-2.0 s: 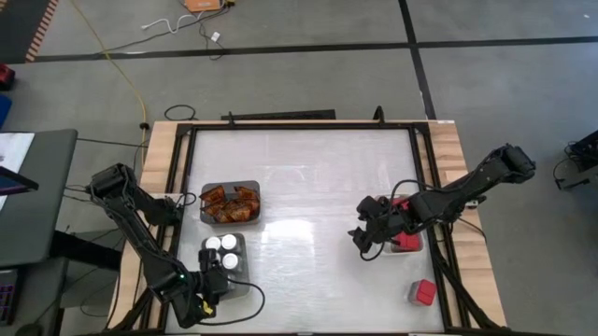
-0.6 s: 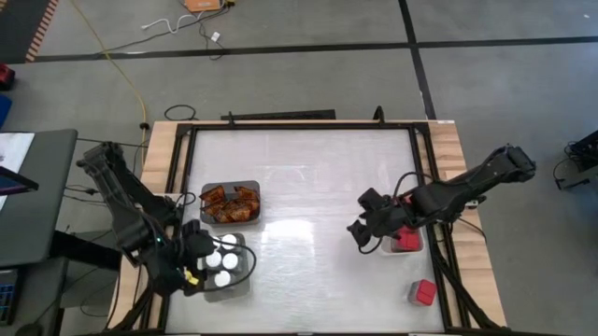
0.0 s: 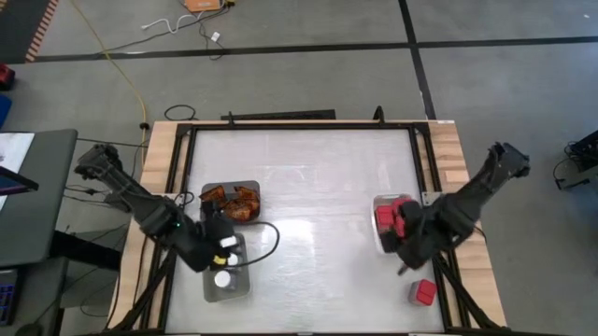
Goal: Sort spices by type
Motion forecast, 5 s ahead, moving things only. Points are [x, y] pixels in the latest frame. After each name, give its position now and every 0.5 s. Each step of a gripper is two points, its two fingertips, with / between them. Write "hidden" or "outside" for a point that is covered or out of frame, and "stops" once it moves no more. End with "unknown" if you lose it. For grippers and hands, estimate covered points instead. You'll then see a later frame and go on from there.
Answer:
red-lidded spice jar: [421, 293] hidden hidden hidden hidden hidden [399, 282] [399, 282] hidden [399, 282] [397, 282]
robot's left gripper: [239, 222]/[242, 244] [244, 210]/[247, 232] stops
robot's right gripper: [387, 240]/[407, 235] [413, 288]/[436, 283] [415, 296]/[439, 294] [419, 298]/[443, 297] [414, 303]/[437, 302] [393, 300]/[414, 301] [364, 294]/[382, 290] [347, 273]/[358, 258] [388, 287]/[387, 265] [405, 295]/[402, 272] [404, 292]/[402, 270]

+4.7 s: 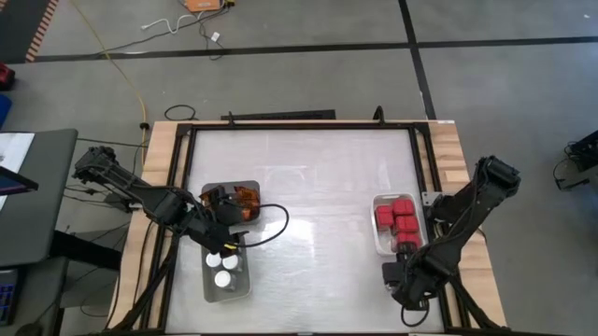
red-lidded spice jar: [399, 282] [396, 282] [385, 283] [356, 246] [386, 232] [390, 233] stops
robot's right gripper: [404, 293]/[401, 270] [403, 291]/[402, 272] [390, 295]/[391, 280] [356, 257]/[366, 249] [384, 243]/[397, 242] [391, 236]/[405, 236] [386, 239]/[401, 238] [384, 242]/[399, 241] [382, 244]/[398, 241] [382, 243]/[398, 241] [381, 243]/[403, 239]

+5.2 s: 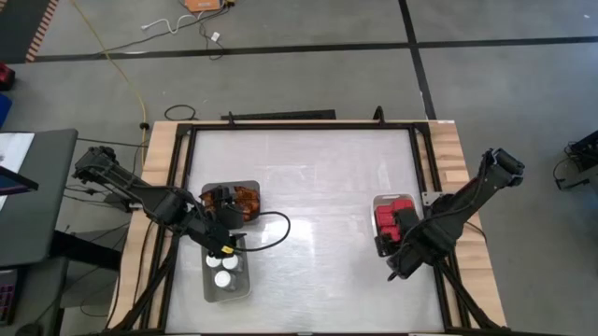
robot's left gripper: [245, 211]/[247, 233] [245, 212]/[245, 234] [245, 209]/[245, 231] [223, 193]/[221, 213] [217, 187]/[214, 209] [227, 190]/[224, 211] [229, 180]/[227, 200] [230, 175]/[231, 194] [235, 182]/[236, 200] stops
robot's right gripper: [387, 241]/[409, 236] [388, 246]/[407, 235] [368, 239]/[383, 223] [367, 237]/[381, 221] [358, 229]/[372, 211] [353, 224]/[367, 207] [353, 222]/[365, 203] [348, 216]/[359, 196] [351, 194]/[358, 174] [364, 201]/[366, 182] [376, 211]/[373, 190]

